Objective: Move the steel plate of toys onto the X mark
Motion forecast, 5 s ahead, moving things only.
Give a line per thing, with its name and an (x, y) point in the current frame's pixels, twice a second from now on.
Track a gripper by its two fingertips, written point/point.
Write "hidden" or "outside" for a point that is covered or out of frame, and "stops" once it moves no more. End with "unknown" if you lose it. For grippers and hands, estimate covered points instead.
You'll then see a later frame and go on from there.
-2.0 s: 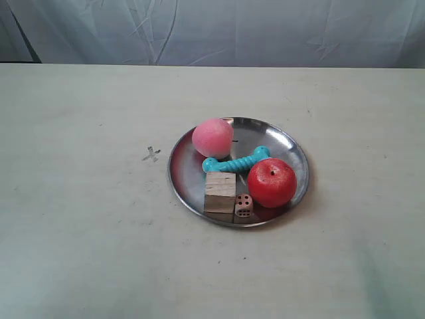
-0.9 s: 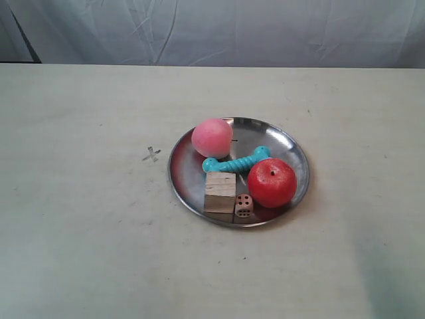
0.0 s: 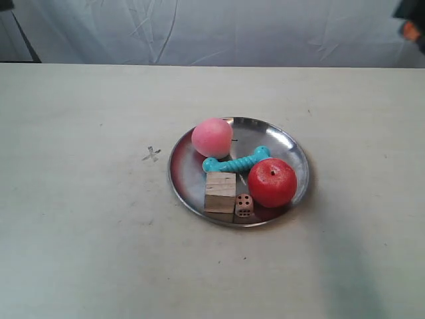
round steel plate: (238, 172) (238, 172) (238, 172) (238, 172) (238, 172) (228, 165) (229, 167) (229, 167) (228, 174) (210, 155) (172, 150)
pink toy peach: (212, 138) (212, 138) (212, 138) (212, 138) (212, 138) (207, 131) (238, 120) (243, 122) (245, 127) (228, 104) (163, 106)
turquoise toy bone: (236, 163) (236, 163) (236, 163) (236, 163) (236, 163) (228, 157) (228, 159) (228, 159) (227, 165) (209, 147) (172, 145)
red toy apple: (272, 183) (272, 183) (272, 183) (272, 183) (272, 183) (264, 175) (274, 170) (274, 171) (274, 179) (257, 158) (217, 154)
wooden cube: (220, 192) (220, 192) (220, 192) (220, 192) (220, 192) (212, 181) (222, 188) (222, 189) (221, 196) (206, 181) (170, 180)
small wooden die: (244, 205) (244, 205) (244, 205) (244, 205) (244, 205) (234, 195) (252, 198) (252, 199) (251, 207) (235, 189) (198, 185)
robot's left gripper: (0, 17)/(1, 17) (109, 148)/(109, 147) (147, 154)/(165, 148) (157, 158)/(179, 152) (166, 174)/(187, 163) (181, 176)/(197, 169) (183, 176)/(194, 171) (184, 176)/(194, 171) (182, 180)/(192, 176) (162, 173)/(172, 170) (112, 173)/(123, 170)
robot's right gripper: (387, 45)/(387, 45) (329, 152)/(346, 153) (319, 167)/(353, 171) (302, 184)/(333, 192) (285, 180)/(312, 190) (288, 189)/(291, 191) (287, 190)/(289, 191) (287, 188)/(289, 189) (286, 189)/(289, 190) (274, 166)/(276, 167) (232, 135)/(234, 136)

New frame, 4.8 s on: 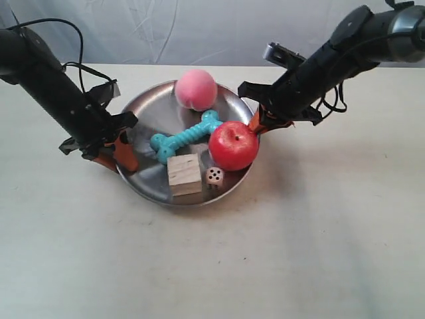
round steel plate: (187, 143) (149, 159) (139, 162) (138, 162) (145, 161) stops
pink toy peach: (196, 90) (114, 129) (130, 123) (145, 118) (153, 118) (153, 121) (157, 121) (162, 120) stops
turquoise toy bone: (186, 137) (150, 157) (139, 159) (138, 159) (146, 158) (147, 159) stops
red toy apple: (233, 146) (193, 166) (178, 168) (175, 169) (183, 170) stops
wooden cube: (184, 175) (149, 189) (131, 188) (126, 188) (134, 187) stops
small wooden die: (214, 178) (173, 195) (155, 196) (149, 197) (157, 196) (157, 195) (160, 194) stops
robot's left gripper: (131, 174)/(141, 171) (89, 183)/(100, 181) (64, 182)/(79, 182) (67, 178)/(89, 178) (74, 175)/(97, 175) (56, 177)/(89, 175) (66, 159)/(72, 159) (43, 47)/(43, 47) (15, 70)/(16, 70) stops
robot's right gripper: (251, 144)/(254, 144) (213, 164)/(218, 165) (200, 172)/(202, 172) (194, 169)/(209, 172) (202, 167)/(221, 168) (212, 167)/(237, 167) (246, 133)/(254, 131) (294, 35)/(295, 34) (379, 106)/(381, 106) (418, 138)/(419, 137) outside

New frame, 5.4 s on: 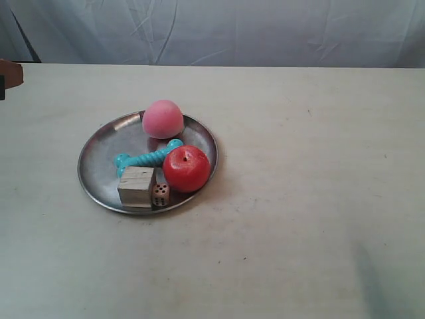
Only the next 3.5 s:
robot's left gripper: (14, 73)/(14, 73) (14, 73)/(14, 73) outside outside outside outside outside outside

